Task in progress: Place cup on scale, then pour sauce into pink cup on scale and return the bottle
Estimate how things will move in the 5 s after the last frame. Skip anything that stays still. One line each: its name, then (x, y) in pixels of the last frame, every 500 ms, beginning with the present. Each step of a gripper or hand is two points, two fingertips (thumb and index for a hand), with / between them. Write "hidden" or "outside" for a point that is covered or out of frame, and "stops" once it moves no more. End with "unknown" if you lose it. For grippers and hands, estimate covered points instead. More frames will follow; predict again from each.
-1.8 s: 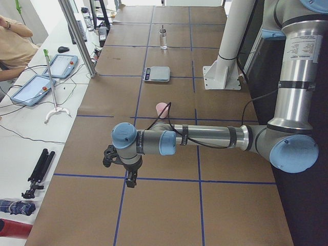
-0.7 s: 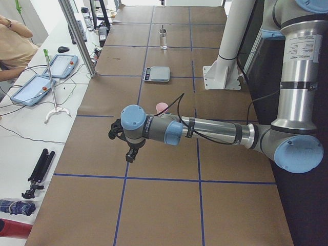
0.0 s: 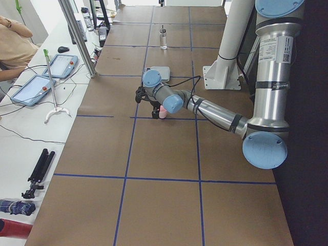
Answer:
pink cup: (162, 110) (162, 110) (162, 110) (162, 110) (162, 110) (161, 97) (159, 73) (157, 66) (156, 65) (155, 66) (155, 67)
seated person's hand: (2, 17)/(0, 19) (4, 19)/(1, 21) (5, 21)/(2, 24) (6, 23)/(3, 26) (7, 24)/(3, 27) (6, 36)/(3, 39) (4, 57)/(2, 60) outside outside outside (2, 22)/(0, 24)
robot's left gripper: (157, 117)/(161, 104) (161, 115)/(164, 103) (161, 115)/(163, 104) (162, 118)/(164, 107) (163, 118)/(165, 109) (163, 104)/(163, 103) (161, 75)/(161, 75) (159, 69)/(159, 69) (158, 68)/(157, 68) (158, 70)/(158, 69) (160, 69)/(159, 65)

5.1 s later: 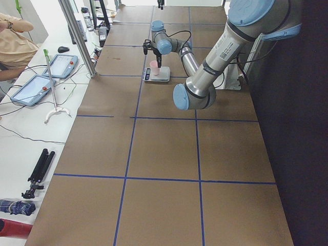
seated person's hand: (2, 22)/(0, 24) outside outside outside outside (2, 23)/(0, 25) (2, 24)/(0, 27) (2, 27)/(0, 29) (1, 29)/(0, 32) (1, 27)/(0, 30) (3, 37)/(4, 43)
robot's left gripper: (160, 68)/(160, 63) (162, 61)/(162, 54) (159, 61)/(159, 53) stops
robot's right gripper: (163, 11)/(161, 9) (163, 16)/(161, 15) (170, 28)/(167, 27) (174, 33)/(172, 33) (174, 38)/(172, 37) (172, 41)/(170, 39) (173, 42)/(171, 39) (171, 42)/(170, 37) (169, 40)/(168, 35) stops

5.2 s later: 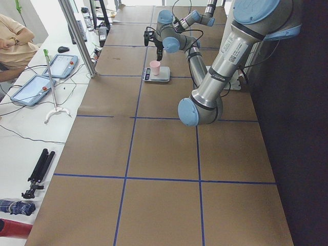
robot's left gripper: (159, 61)/(159, 53) (159, 61)/(159, 53) (159, 61)/(159, 53) (159, 62)/(159, 53) (159, 62)/(159, 54) (159, 62)/(159, 54) (158, 61)/(158, 53) (152, 60)/(152, 52) (148, 63)/(148, 55) (148, 64)/(148, 56) (148, 65)/(148, 57)
robot's right gripper: (168, 42)/(167, 37) (167, 45)/(166, 40) (167, 45)/(166, 40) (165, 45)/(164, 40) (163, 44)/(163, 39) (162, 44)/(162, 40) (160, 42)/(159, 38) (156, 47)/(156, 42) (155, 49)/(154, 43) stops

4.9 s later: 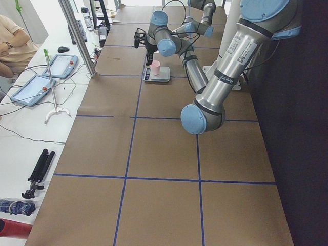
robot's right gripper: (156, 51)/(155, 43) (155, 51)/(154, 43) (154, 50)/(151, 42) (151, 50)/(148, 42) (150, 49)/(147, 42) (150, 49)/(146, 42) (149, 49)/(146, 43) (149, 48)/(146, 42) stops

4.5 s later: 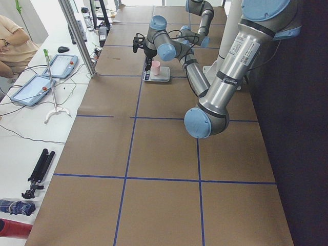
robot's right gripper: (149, 47)/(145, 42) (148, 46)/(145, 41) (149, 46)/(146, 40) (150, 48)/(148, 41) (153, 51)/(150, 43) (154, 54)/(152, 46) (154, 55)/(152, 48) (154, 48)/(153, 43) (158, 39)/(158, 34) (159, 38)/(159, 33) (158, 40)/(159, 36)

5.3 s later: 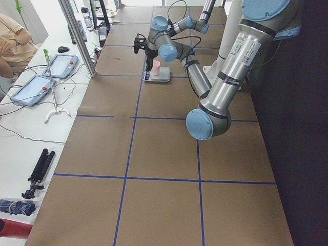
robot's left gripper: (148, 71)/(148, 63) (148, 70)/(148, 62) (148, 69)/(149, 60) (149, 68)/(149, 60) (149, 69)/(149, 61) (149, 69)/(149, 61) (149, 69)/(149, 61) (149, 70)/(149, 62) (146, 75)/(148, 67) (135, 89)/(139, 82) (120, 113)/(126, 105)
robot's right gripper: (158, 42)/(158, 39) (158, 43)/(158, 40) (158, 44)/(158, 40) (158, 45)/(159, 41) (159, 45)/(160, 40) (161, 44)/(162, 39) (168, 42)/(167, 37) (174, 40)/(173, 35) (175, 34)/(174, 30) (174, 22)/(172, 18) (170, 13)/(168, 10)

